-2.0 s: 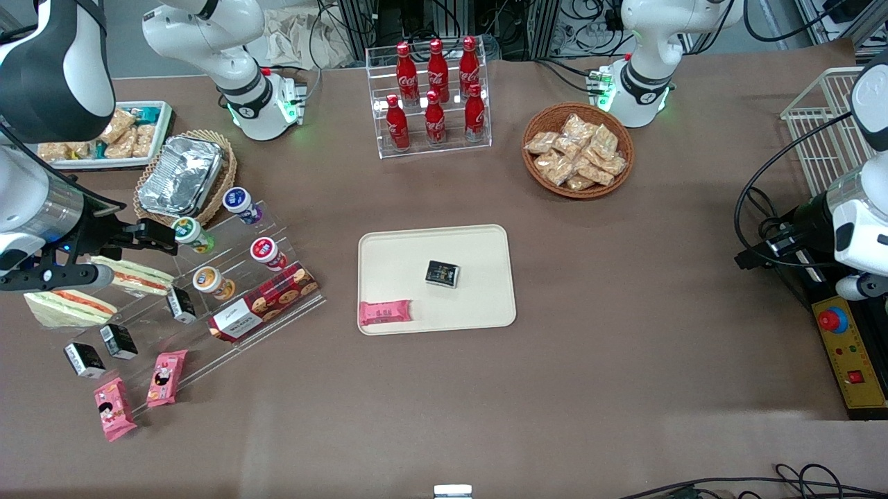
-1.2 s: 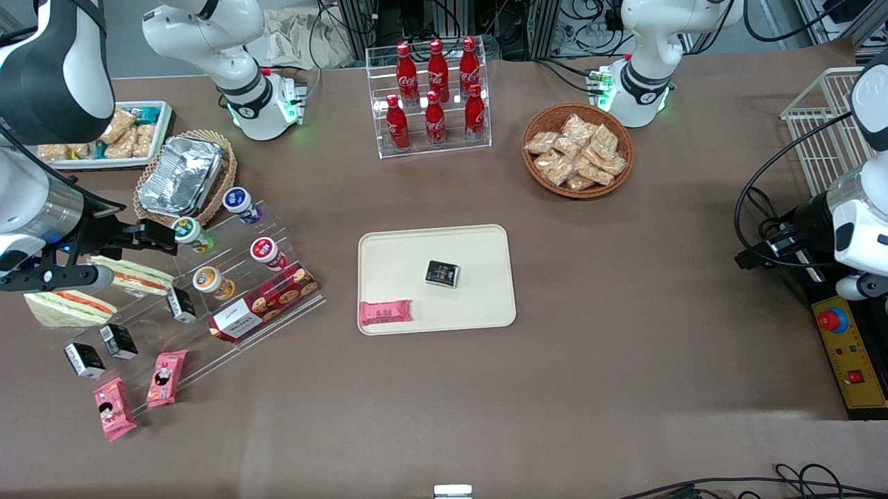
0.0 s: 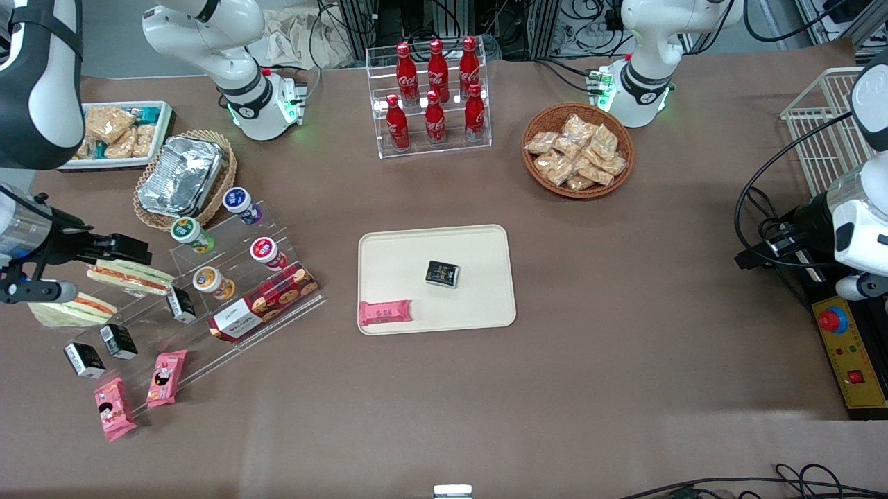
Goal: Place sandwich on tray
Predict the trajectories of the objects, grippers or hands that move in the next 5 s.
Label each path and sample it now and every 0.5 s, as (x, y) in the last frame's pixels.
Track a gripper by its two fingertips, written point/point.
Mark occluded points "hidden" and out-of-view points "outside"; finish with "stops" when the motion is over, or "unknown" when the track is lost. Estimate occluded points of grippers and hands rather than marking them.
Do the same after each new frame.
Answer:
gripper: (99, 259)/(148, 260) (88, 255)/(133, 267) (91, 256)/(132, 275) (88, 256)/(128, 275) (95, 257)/(128, 284) (94, 256)/(124, 286) (48, 254)/(67, 292) (41, 252)/(46, 295) (36, 253)/(29, 297) (43, 259)/(35, 301) (40, 264)/(30, 305)

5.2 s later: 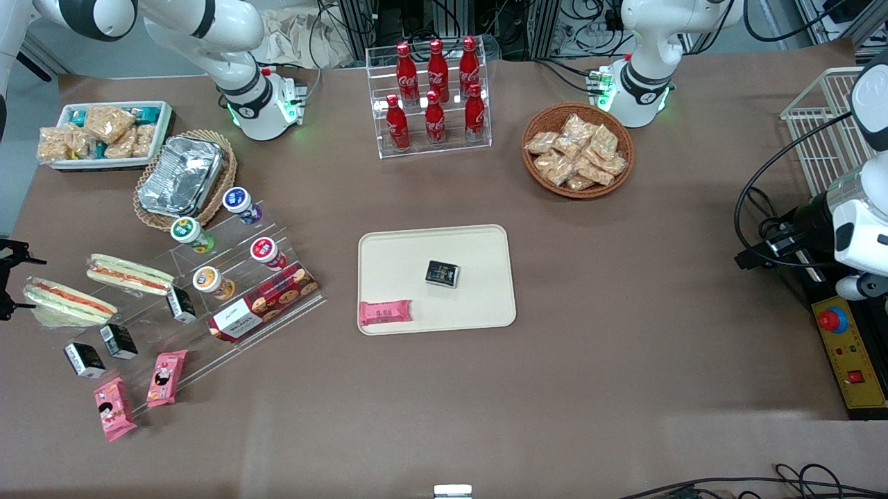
wrapped triangular sandwich: (69, 305) (69, 305) (69, 306) (57, 314) (39, 325) (51, 309) (155, 280) (255, 266) (337, 264) (401, 276) (439, 280)
gripper: (42, 265)/(31, 306) (50, 276)/(37, 315) (55, 286)/(47, 311) (52, 300)/(47, 313) (17, 312)/(12, 319) (17, 299)/(13, 307) (127, 269)/(128, 276) (240, 248)/(244, 255) (314, 260)/(316, 267) (389, 268)/(391, 274) (420, 273)/(421, 280)

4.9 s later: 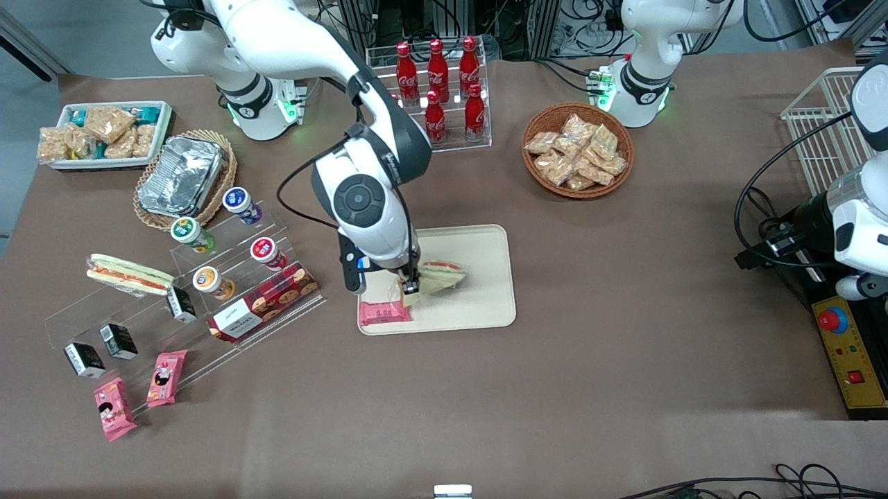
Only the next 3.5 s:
gripper: (414, 271)/(415, 277) (429, 279)/(429, 286) (433, 285)/(433, 292) (433, 275)/(434, 303) (388, 264)/(409, 298) (272, 269)/(311, 293) (165, 272)/(216, 280) (105, 280)/(157, 283)

